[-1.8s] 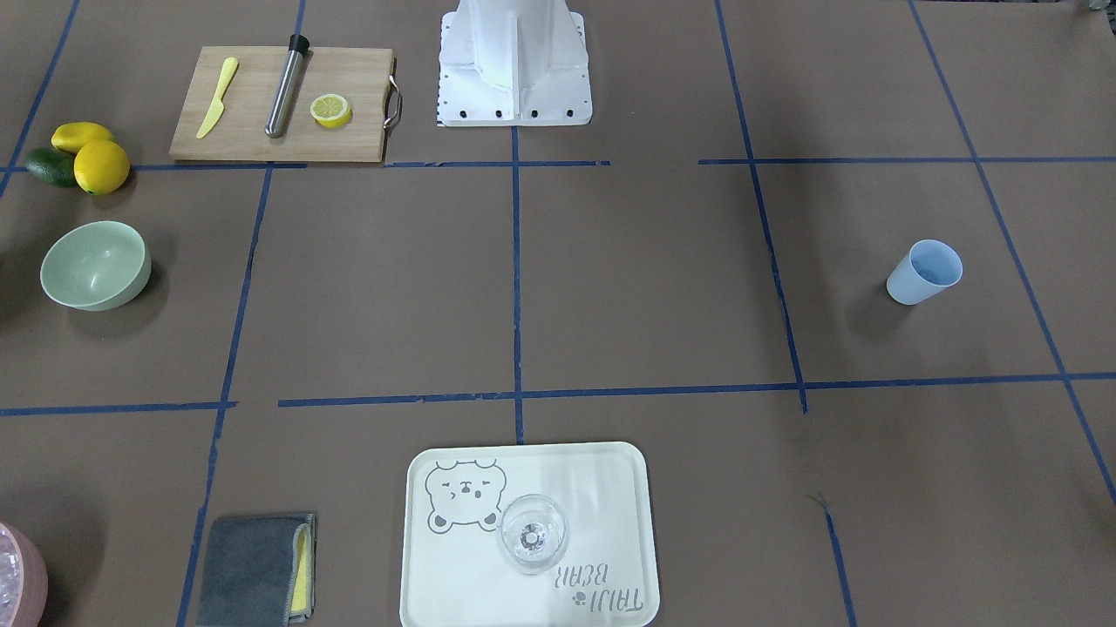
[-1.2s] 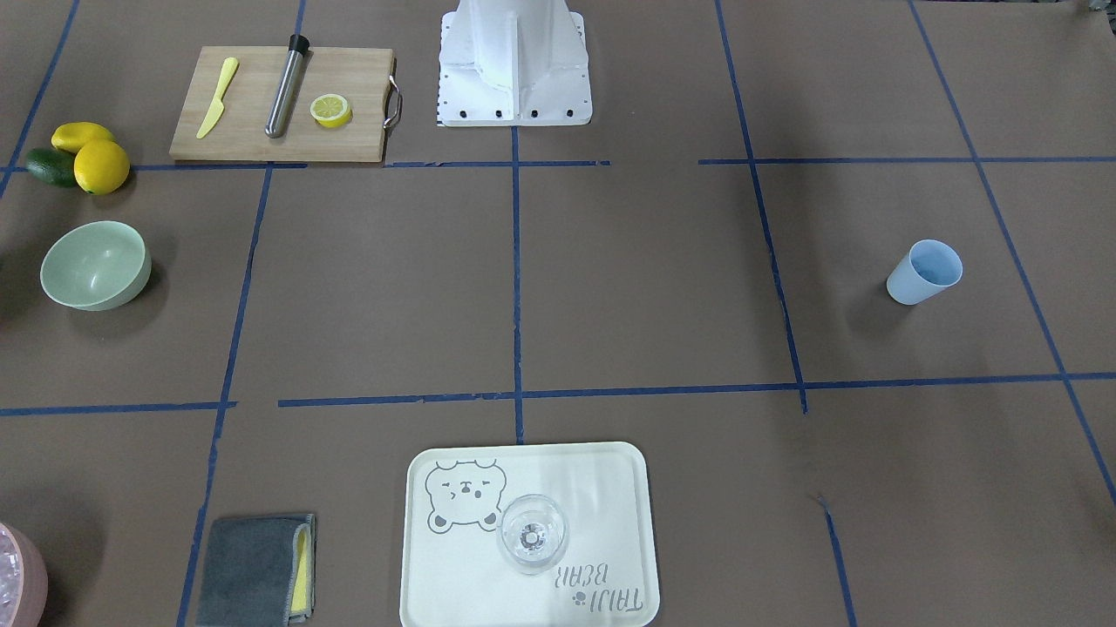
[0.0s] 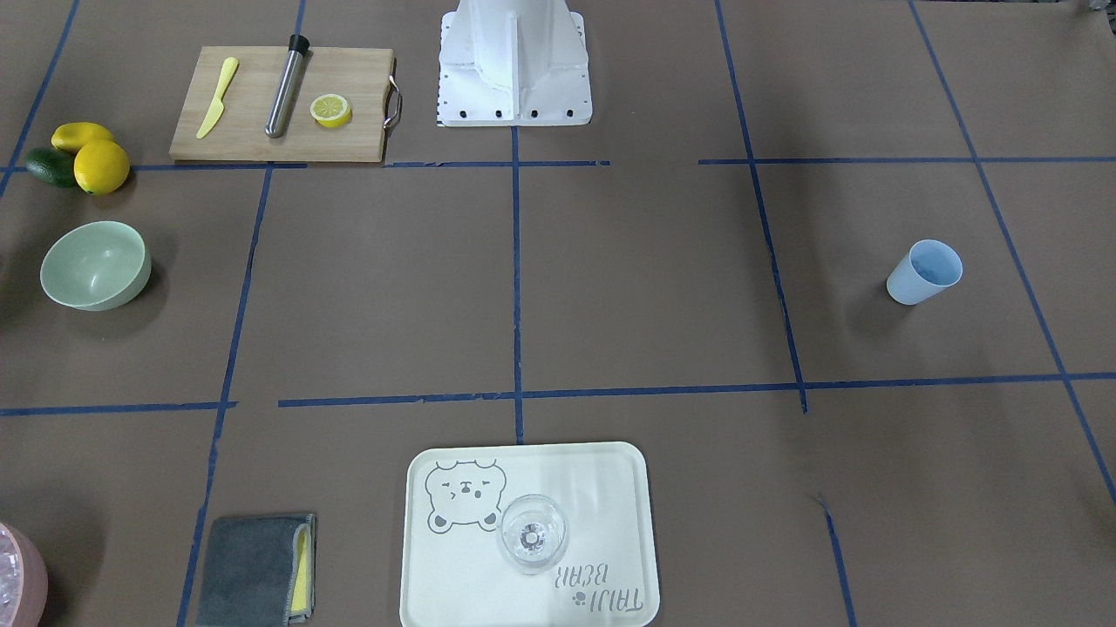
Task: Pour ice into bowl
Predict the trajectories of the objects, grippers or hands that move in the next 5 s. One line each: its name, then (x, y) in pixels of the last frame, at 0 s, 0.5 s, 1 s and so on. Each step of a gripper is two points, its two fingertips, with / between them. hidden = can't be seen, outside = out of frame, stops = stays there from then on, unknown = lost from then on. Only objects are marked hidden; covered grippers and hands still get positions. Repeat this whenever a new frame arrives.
pale green bowl: (96, 266) (96, 266) (97, 266) (106, 266) (116, 266) (218, 261) (394, 261) (597, 286) (656, 279) stops
robot's right gripper: outside outside (50, 241)/outside (77, 264)/(18, 291) (75, 289)/(59, 296) (136, 280)/(134, 281) (371, 280)/(369, 281) (558, 303)/(555, 304) (614, 292)/(611, 293) (626, 303)/(584, 310) (511, 343)/(437, 360)

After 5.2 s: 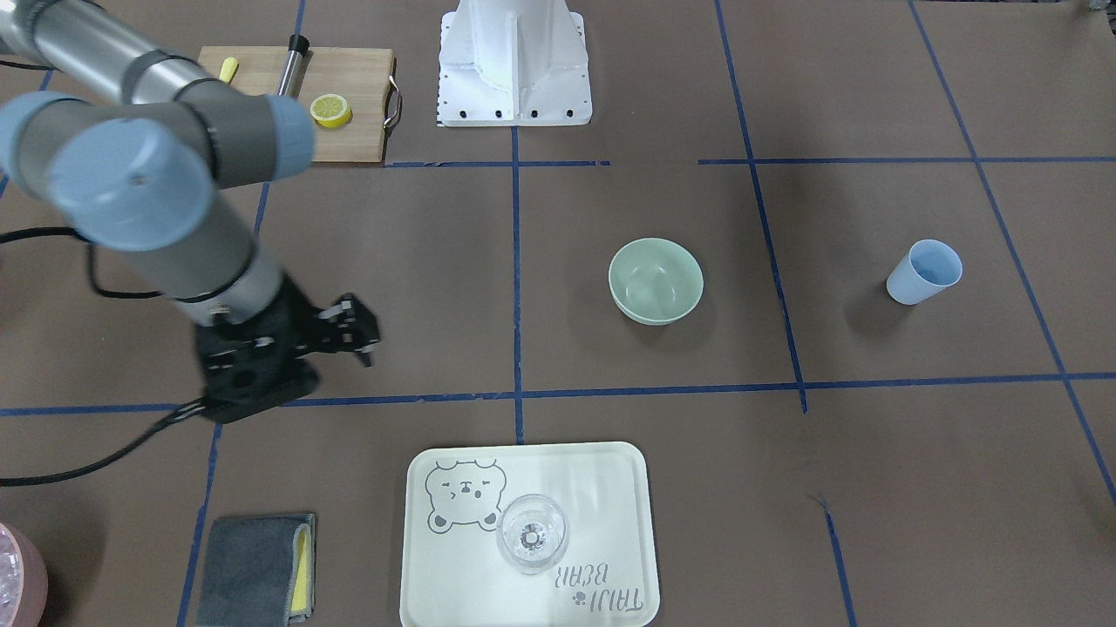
robot's left gripper: outside outside outside/(1107, 234) (1085, 249)/(1009, 230) (1019, 234)/(954, 224) (976, 237)/(914, 232) (968, 243)/(907, 239) (947, 258)/(890, 256) (934, 274)/(878, 272) (941, 279)/(886, 277) (943, 284)/(889, 282)
robot's right gripper: (367, 363)/(290, 391) (27, 370)/outside outside outside outside stops

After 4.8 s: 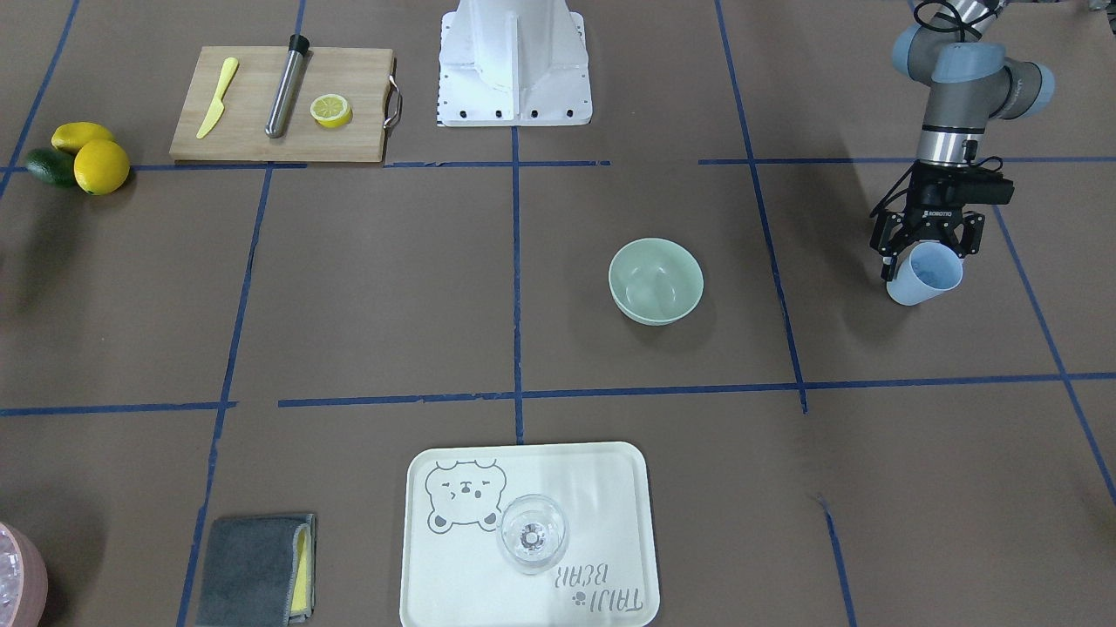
light blue cup: (924, 272) (922, 274) (918, 275) (886, 279) (855, 285) (838, 301) (765, 290) (745, 283) (729, 277) (718, 271) (715, 266)
clear ice cubes: hidden hidden (915, 282) (882, 286) (854, 289) hidden hidden hidden hidden (648, 285) (648, 289)
robot's left gripper: (943, 282)/(888, 281) (943, 286)/(890, 284) (932, 291)/(890, 290) (920, 296)/(872, 289) (870, 307)/(819, 294) (873, 323)/(818, 316) (796, 306)/(754, 309) (752, 290)/(735, 300) (733, 282)/(738, 292) (717, 278)/(732, 288) (715, 277)/(730, 287)

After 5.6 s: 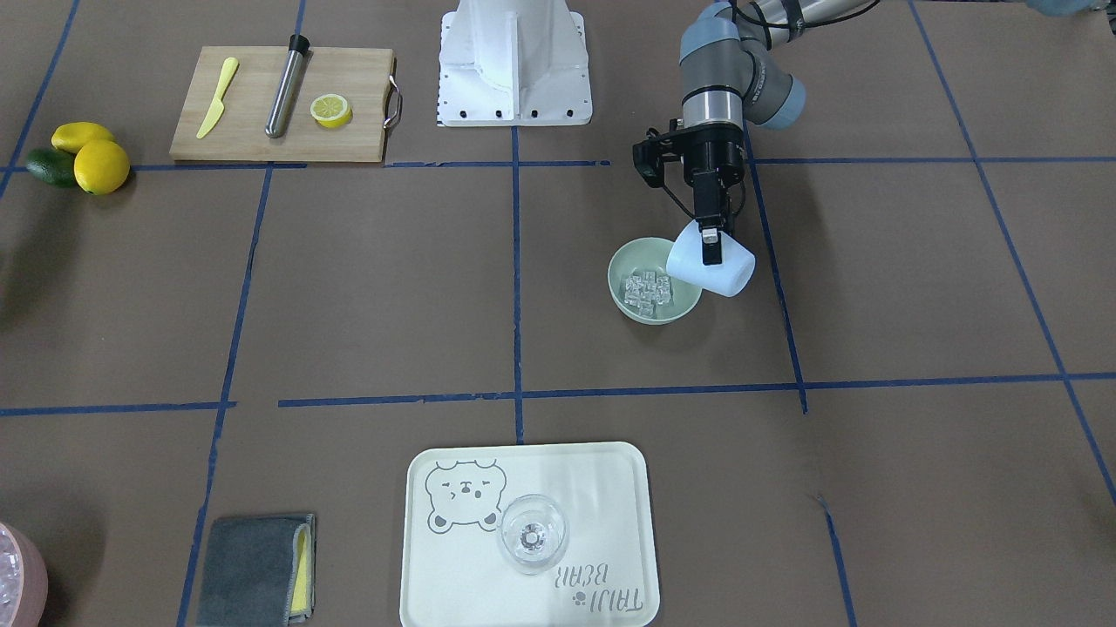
light blue cup: (710, 260) (703, 232) (697, 204) (694, 205) (723, 232) (823, 265) (891, 282) (922, 286) (933, 287) stops
robot's left gripper: (713, 264)/(723, 278) (722, 241)/(700, 258) (723, 218)/(669, 220) (720, 225)/(664, 216) (738, 253)/(687, 241) (839, 297)/(790, 286) (915, 304)/(870, 302) (939, 306)/(896, 306) (950, 302)/(907, 302) (953, 296)/(894, 293) (1034, 307)/(963, 301)

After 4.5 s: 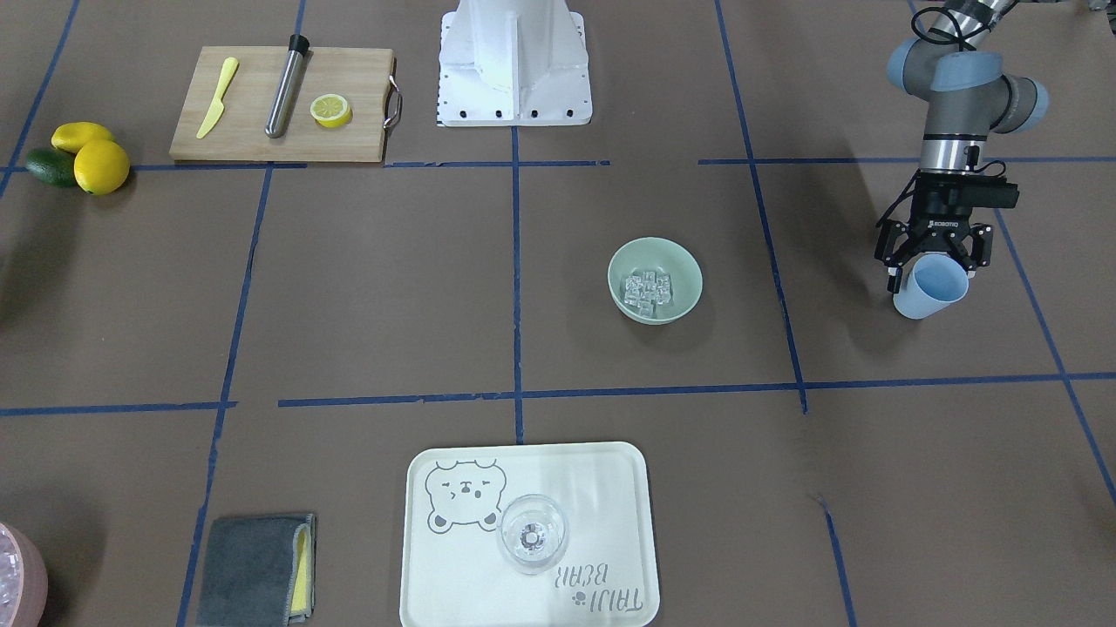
robot's left gripper: (956, 296)/(896, 293) (1043, 307)/(970, 302) outside/(1068, 294) outside outside outside stops
robot's right gripper: outside outside outside outside outside outside (196, 222)/(128, 263) (445, 185)/(383, 223) (607, 229)/(544, 252) (635, 274)/(575, 287) (629, 282)/(582, 291)

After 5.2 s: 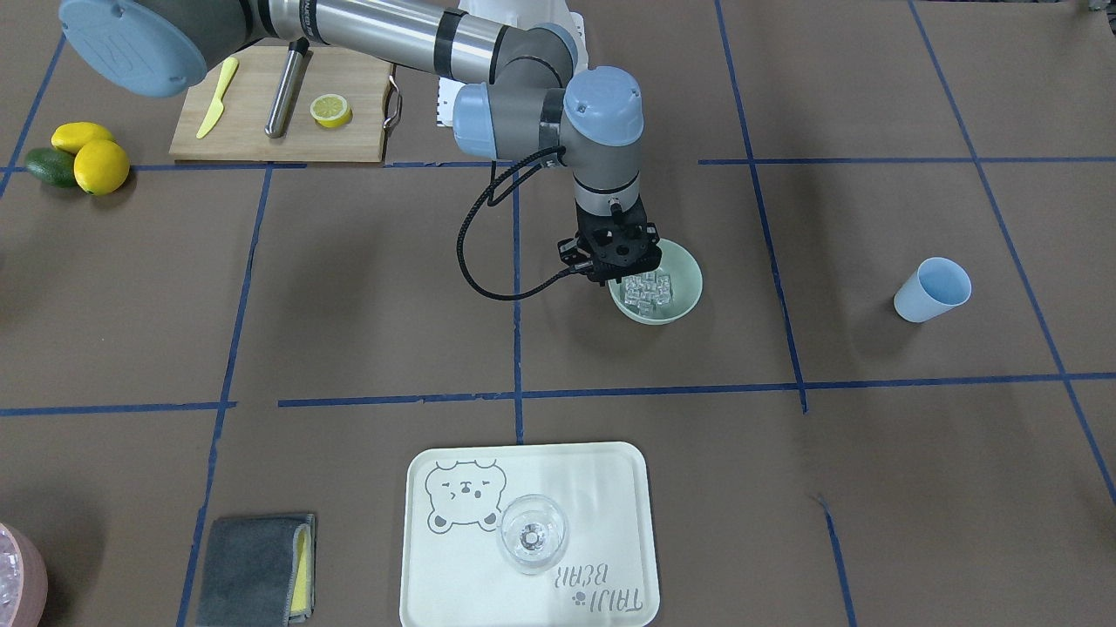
pale green bowl: (656, 280) (627, 275) (598, 271) (501, 268) (342, 267) (189, 267) (134, 280) stops
clear ice cubes: (647, 293) (622, 285) (598, 277) (505, 273) (352, 273) (203, 274) (148, 287) stops
robot's right gripper: (619, 283)/(602, 287) (627, 279)/(625, 280) (609, 286)/(606, 287) (448, 294)/(445, 295) (278, 299)/(276, 300) (149, 294)/(146, 295) (92, 303)/(88, 305) (76, 301)/(35, 323) outside outside outside

